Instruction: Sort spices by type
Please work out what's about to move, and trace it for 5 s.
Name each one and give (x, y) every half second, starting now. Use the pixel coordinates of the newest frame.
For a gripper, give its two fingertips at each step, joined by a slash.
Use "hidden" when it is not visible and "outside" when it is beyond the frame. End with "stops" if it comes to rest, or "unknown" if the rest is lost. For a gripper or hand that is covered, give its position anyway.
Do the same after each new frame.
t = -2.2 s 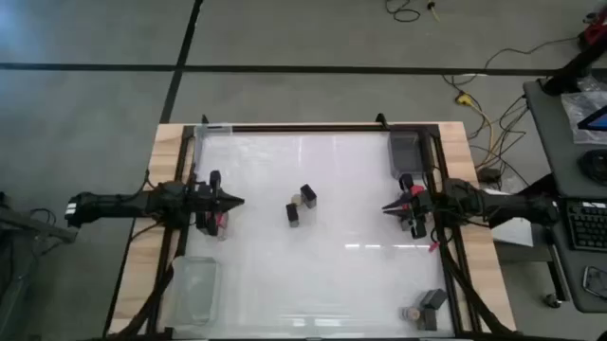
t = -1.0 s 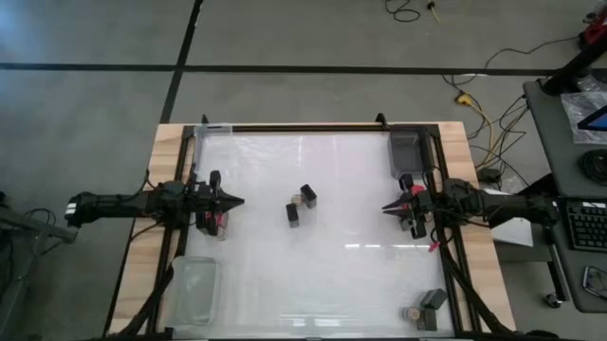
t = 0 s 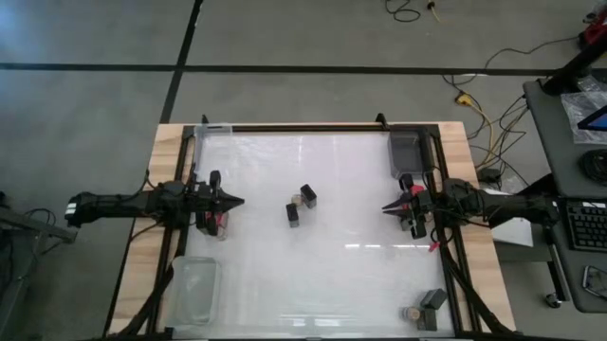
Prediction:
robot's right gripper: (380, 214)/(380, 212) (380, 214)/(380, 212) (380, 214)/(380, 212) (385, 203)/(384, 202) (363, 204)/(363, 203) (327, 195)/(328, 190) (313, 197)/(320, 183) (311, 182)/(322, 170) (305, 194)/(316, 179) (302, 197)/(313, 183) (303, 196)/(311, 186)

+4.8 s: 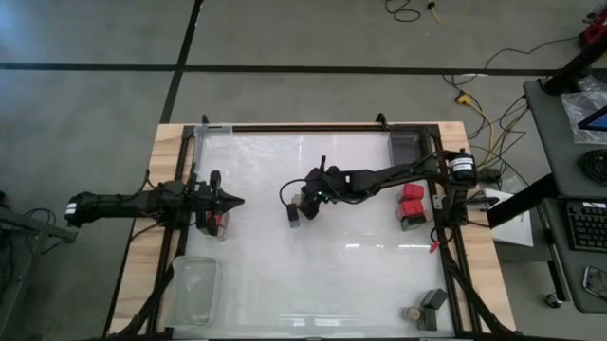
robot's right gripper: (302, 197)/(311, 186) (305, 194)/(310, 188) (336, 172)/(342, 166) (390, 154)/(398, 151) (404, 144)/(412, 144) (400, 152)/(407, 152) (401, 156)/(408, 156) (400, 159)/(409, 160) (399, 156)/(410, 157) (398, 144)/(410, 144) (369, 158)/(379, 155)

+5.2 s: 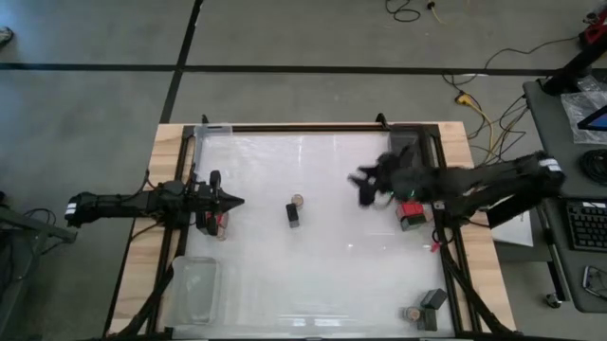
black-lidded spice tin: (292, 215) (292, 215) (292, 215) (292, 215) (292, 215) (292, 215) (295, 213) (299, 210) (332, 196) (380, 175) (403, 161)
robot's right gripper: (346, 178)/(354, 171) (307, 227)/(315, 216) (280, 234)/(297, 217) (275, 215)/(294, 203) (280, 214)/(299, 203) (284, 213)/(298, 206) (287, 211)/(295, 207) (290, 211)/(296, 208) (335, 187)/(342, 184) (389, 157)/(397, 156) (422, 143)/(430, 144)

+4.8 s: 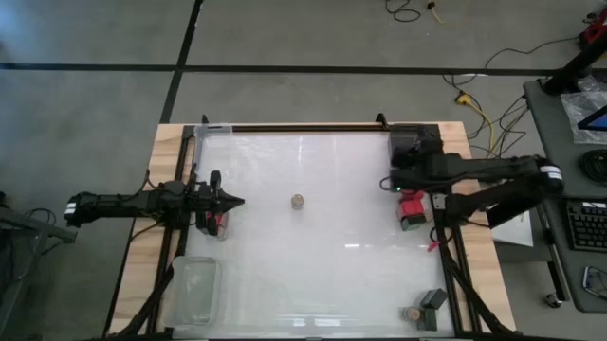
robot's right gripper: (416, 145)/(424, 146) (419, 143)/(427, 144) (415, 139)/(423, 139) (414, 141)/(422, 141) (418, 140)/(426, 140) (413, 151)/(420, 152) (409, 151)/(416, 152) (405, 151)/(412, 151) (408, 155)/(415, 155) (407, 156)/(414, 157) (403, 155)/(411, 156)

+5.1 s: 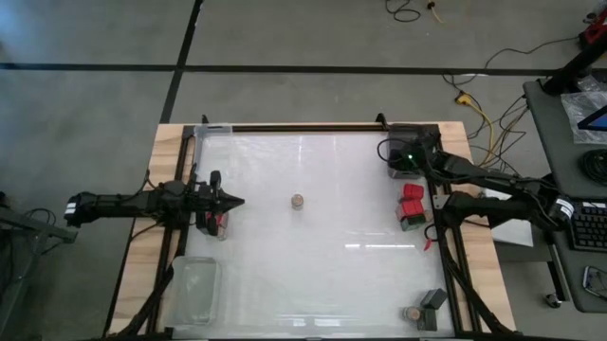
robot's right gripper: (402, 155)/(410, 156) (399, 149)/(410, 150) (409, 153)/(418, 154) (414, 153)/(415, 153) (411, 153)/(412, 153) (411, 153)/(411, 153) (399, 143)/(399, 143) (395, 137)/(396, 137) (396, 144)/(405, 144) (398, 151)/(403, 152) (398, 150)/(406, 150)

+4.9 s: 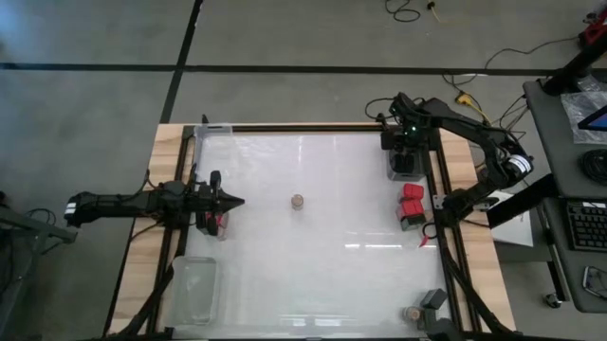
robot's right gripper: (399, 152)/(406, 152) (391, 151)/(402, 150) (370, 218)/(383, 213) (389, 280)/(403, 279) (402, 323)/(419, 322) (414, 336)/(434, 333) (414, 329)/(436, 325) (418, 335)/(439, 330) (423, 337)/(447, 331) (425, 335)/(446, 329) (422, 332)/(444, 326)

